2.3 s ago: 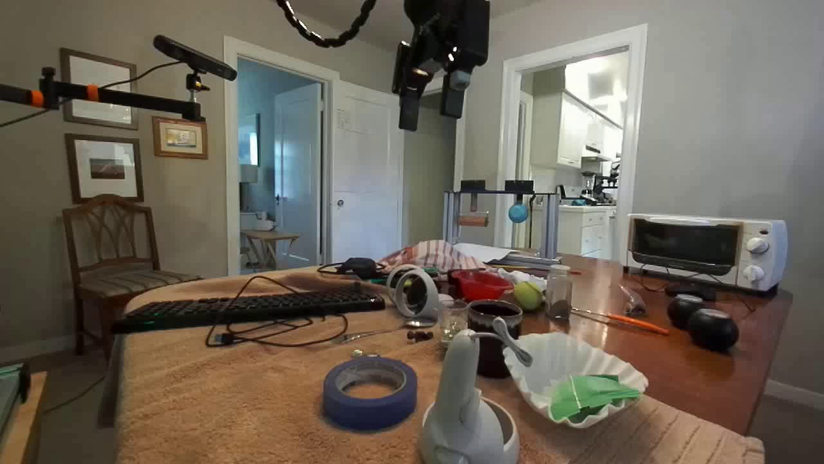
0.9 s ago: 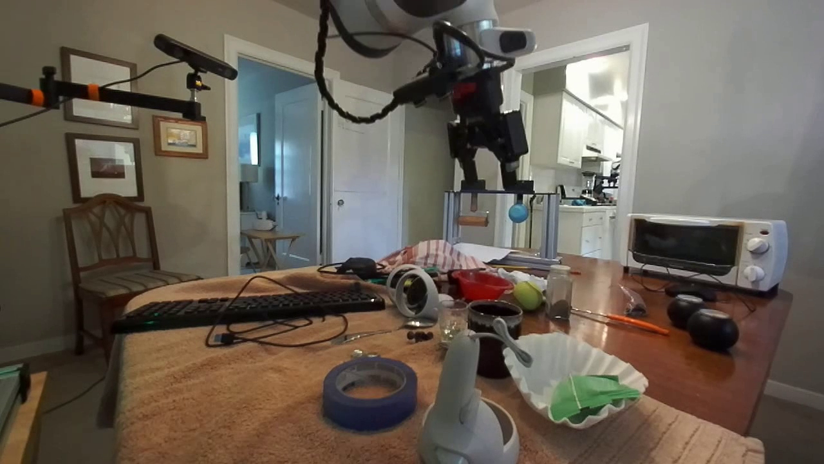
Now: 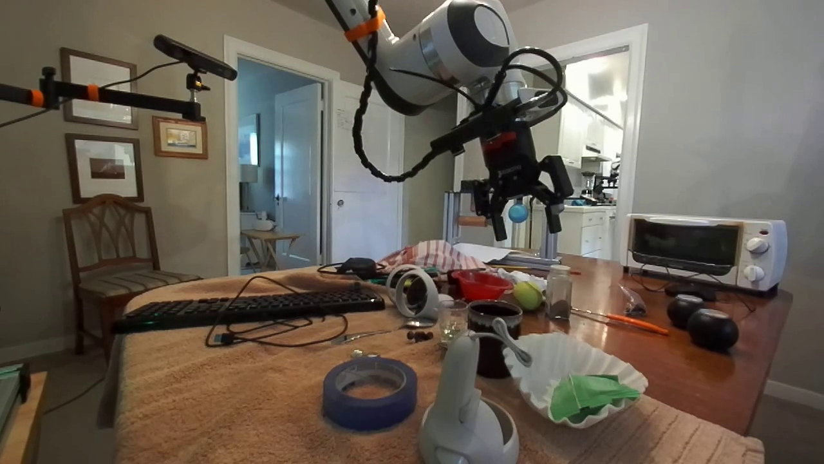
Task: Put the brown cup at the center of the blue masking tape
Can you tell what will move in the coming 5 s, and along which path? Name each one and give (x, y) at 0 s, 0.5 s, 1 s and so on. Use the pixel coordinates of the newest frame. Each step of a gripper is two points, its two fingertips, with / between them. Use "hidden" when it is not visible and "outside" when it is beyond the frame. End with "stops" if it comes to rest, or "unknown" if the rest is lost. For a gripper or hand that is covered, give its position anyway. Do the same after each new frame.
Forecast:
brown cup: (494, 338) (494, 338) (494, 338) (494, 338) (494, 338) (494, 338) (494, 338) (496, 338) (499, 337) (509, 313) (507, 284)
gripper: (554, 233)/(503, 240) (548, 252)/(489, 255) (542, 255)/(483, 257) (525, 279)/(469, 276) (530, 292)/(475, 287) (532, 308)/(482, 302) (526, 314)/(489, 310) (518, 316)/(495, 313) (511, 316)/(500, 314) (521, 294)/(511, 294) (504, 262)/(494, 263)

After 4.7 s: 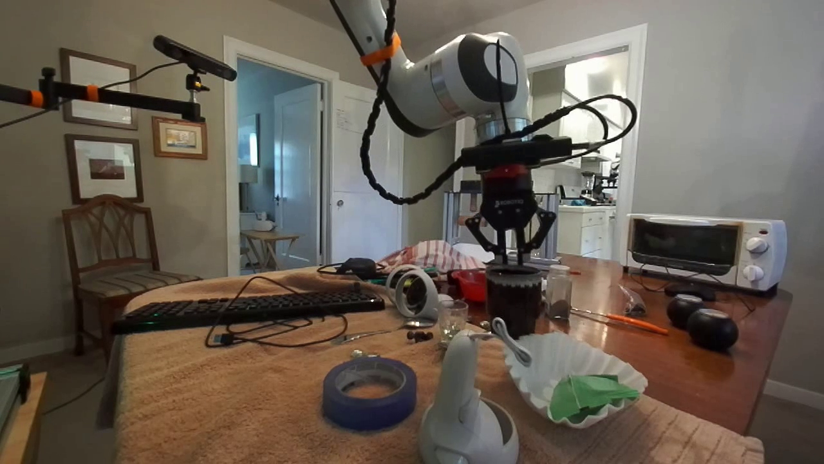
brown cup: (514, 300) (504, 276) (480, 261) (455, 262) (448, 267) (424, 284) (401, 300) (385, 315) (388, 328) (390, 337) (388, 340)
gripper: (519, 279)/(509, 280) (498, 256)/(488, 257) (461, 236)/(452, 238) (437, 238)/(429, 239) (430, 239)/(422, 241) (392, 252)/(384, 254) (381, 267)/(372, 268) (365, 287)/(356, 289) (368, 299)/(359, 302) (368, 311)/(359, 315) (367, 311)/(358, 314)

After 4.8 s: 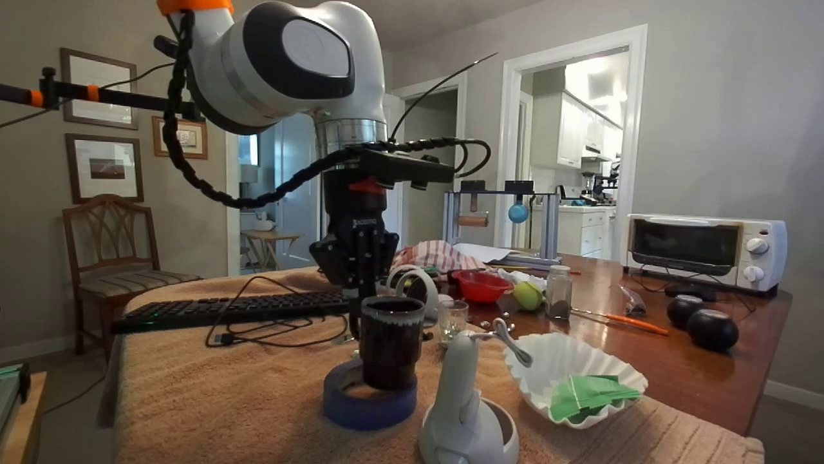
brown cup: (389, 340) (386, 339) (376, 344) (374, 343) (375, 342) (372, 349) (372, 356) (378, 358) stops
gripper: (367, 311)/(359, 315) (364, 310)/(356, 313) (359, 312)/(351, 315) (347, 316)/(339, 319) (350, 313)/(343, 317) (348, 318)/(341, 321) (345, 328)/(338, 331) (354, 331)/(347, 335) (358, 331)/(347, 338) (354, 309)/(323, 319) (319, 238)/(266, 233)

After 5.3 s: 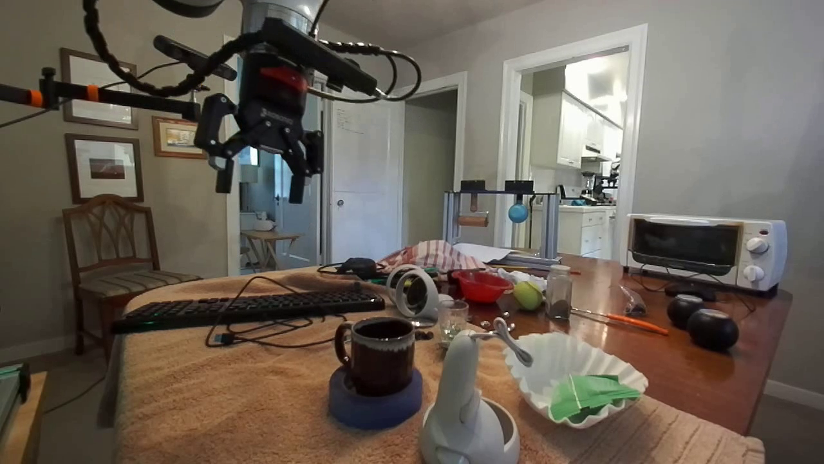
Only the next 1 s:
gripper: (293, 204)/(227, 195) (289, 170)/(218, 162) (289, 169)/(218, 161)

